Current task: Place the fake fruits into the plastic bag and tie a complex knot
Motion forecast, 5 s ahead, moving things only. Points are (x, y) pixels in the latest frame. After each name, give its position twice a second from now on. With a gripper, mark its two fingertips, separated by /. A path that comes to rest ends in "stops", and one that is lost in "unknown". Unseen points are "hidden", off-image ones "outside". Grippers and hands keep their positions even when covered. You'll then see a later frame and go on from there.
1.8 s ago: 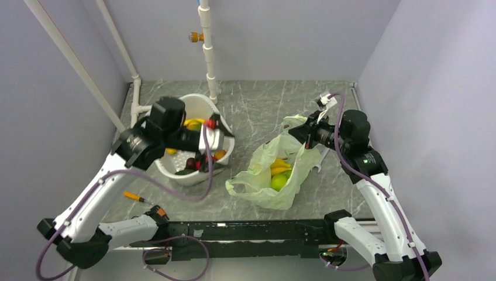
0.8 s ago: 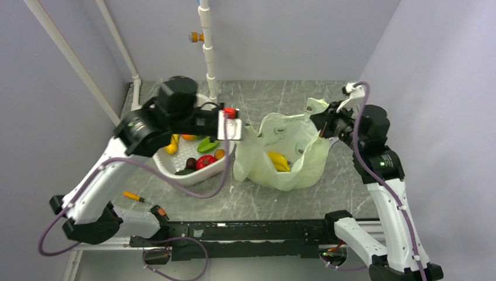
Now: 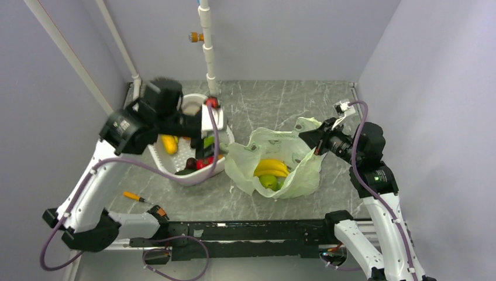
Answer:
light green plastic bag: (276, 161) (273, 158) (273, 161) (273, 161) (274, 164) (273, 165) (273, 165) (270, 159) (267, 160) (265, 165) (264, 167)
robot's left gripper: (228, 123)/(229, 152) (289, 93)/(288, 114) (304, 122)/(302, 132) (300, 131)/(300, 131) (288, 111)/(286, 121) (289, 124)/(284, 140) (296, 125)/(293, 135) (284, 121)/(284, 121) (284, 123)/(284, 123) (282, 114)/(281, 119) (261, 128)/(260, 143)
robot's right gripper: (300, 133)/(301, 133) (296, 127)/(296, 127) (287, 130)/(287, 130) (288, 132)/(289, 131) (289, 139)/(289, 139) (288, 139)/(288, 139) (287, 140)/(288, 140) (286, 150)/(300, 128) (282, 146)/(294, 121) (279, 141)/(282, 132) (281, 140)/(281, 140)

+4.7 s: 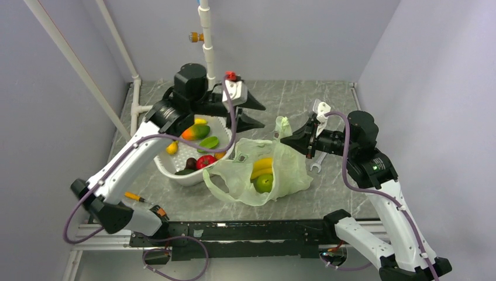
light green plastic bag: (263, 168) (264, 168) (263, 169) (264, 169) (264, 168) (264, 168) (263, 167) (262, 166) (266, 165) (273, 165) (273, 164)
robot's left gripper: (266, 110)/(265, 126) (277, 123)/(277, 139) (285, 136)/(285, 138) (283, 129)/(283, 129) (282, 126)/(282, 126) (277, 115)/(275, 147) (291, 136)/(291, 136) (294, 133)/(294, 133) (267, 123)/(269, 145) (260, 163)/(260, 164) (272, 123)/(270, 152)
robot's right gripper: (281, 139)/(281, 139) (281, 141)/(281, 141) (281, 142)/(281, 142) (285, 150)/(285, 150) (284, 156)/(284, 156) (286, 159)/(286, 159) (282, 169)/(294, 147) (274, 150)/(281, 136) (281, 148)/(281, 148) (283, 153)/(283, 153) (289, 146)/(289, 146)

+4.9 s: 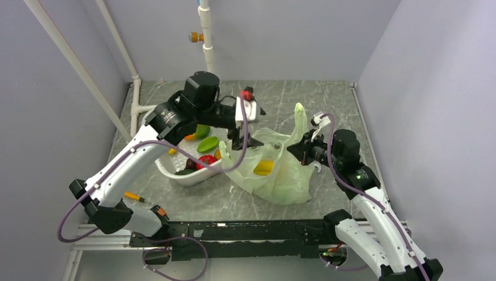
light green plastic bag: (273, 164) (272, 165) (270, 165) (267, 161) (268, 163) (270, 170) (274, 174) (268, 171) (265, 170) (262, 168) (261, 164)
robot's left gripper: (266, 116)/(265, 144) (241, 148)/(243, 154) (245, 126)/(248, 149) (277, 103)/(283, 128) (277, 150)/(280, 166) (264, 167)/(264, 167) (262, 179)/(262, 179) (268, 129)/(273, 148) (279, 135)/(282, 142) (281, 130)/(281, 130) (279, 128)/(279, 128)
robot's right gripper: (288, 147)/(288, 147) (291, 150)/(291, 150) (289, 149)/(289, 149) (290, 148)/(290, 148) (288, 146)/(289, 146) (285, 148)/(285, 148) (278, 159)/(278, 159) (278, 146)/(278, 146) (275, 148)/(276, 148) (267, 144)/(276, 137) (263, 144)/(273, 135)

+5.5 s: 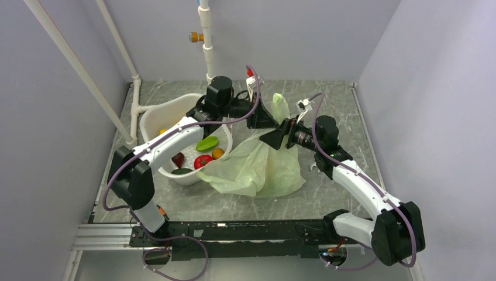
light green plastic bag: (260, 161) (260, 161) (263, 163) (267, 166) (268, 167) (270, 167) (270, 167) (271, 166) (273, 168) (271, 167) (270, 165)
robot's left gripper: (279, 126)/(279, 126) (280, 124)/(280, 124) (281, 124)/(281, 124) (260, 111)/(264, 126) (227, 140)/(232, 165) (252, 157)/(262, 180) (251, 140)/(270, 155) (261, 150)/(276, 169) (255, 157)/(267, 178) (268, 156)/(271, 159) (260, 151)/(260, 151)
robot's right gripper: (260, 136)/(271, 132) (262, 129)/(275, 125) (257, 142)/(264, 139) (264, 151)/(264, 151) (266, 151)/(266, 151) (266, 150)/(266, 150) (267, 150)/(267, 150) (269, 148)/(270, 148) (271, 150)/(272, 150) (272, 148)/(272, 148) (274, 144)/(274, 144)

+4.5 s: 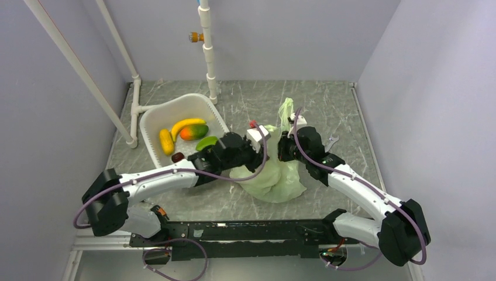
robot's left gripper: (268, 156)/(269, 157) (260, 153)/(260, 153) (253, 147)/(263, 166) (255, 151)/(274, 162) (244, 148)/(264, 160) (250, 158)/(268, 167) (246, 158)/(265, 161) (268, 151)/(268, 151) (260, 184)/(260, 184) (258, 182)/(258, 182) (254, 162)/(250, 185)
robot's right gripper: (273, 148)/(273, 148) (274, 145)/(274, 145) (279, 152)/(280, 151) (280, 147)/(280, 147) (281, 147)/(282, 147) (282, 146)/(282, 146) (282, 150)/(282, 150) (282, 147)/(282, 147) (276, 164)/(276, 164) (271, 159)/(272, 158) (280, 152)/(293, 139)

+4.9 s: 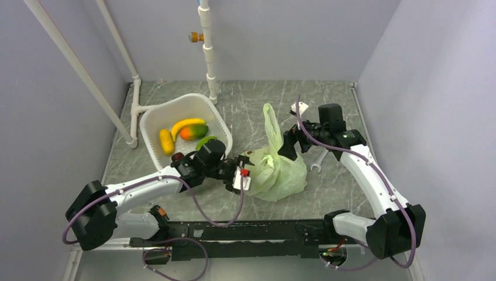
light green plastic bag: (275, 168) (275, 168) (274, 168) (272, 164) (270, 168) stops
robot's left gripper: (254, 166)/(250, 185) (255, 160)/(255, 185) (260, 165)/(262, 175) (255, 157)/(255, 157) (264, 148)/(264, 148) (265, 157)/(265, 157) (268, 158)/(267, 160) (234, 114)/(237, 134) (243, 109)/(242, 128) (244, 121)/(242, 129) (245, 132)/(245, 132)
robot's right gripper: (278, 152)/(291, 138) (280, 150)/(293, 143) (270, 154)/(282, 146) (278, 149)/(278, 149) (271, 162)/(273, 158) (269, 165)/(272, 156) (270, 160)/(270, 159) (272, 156)/(272, 156) (269, 161)/(269, 160) (267, 162)/(267, 161) (268, 155)/(268, 155)

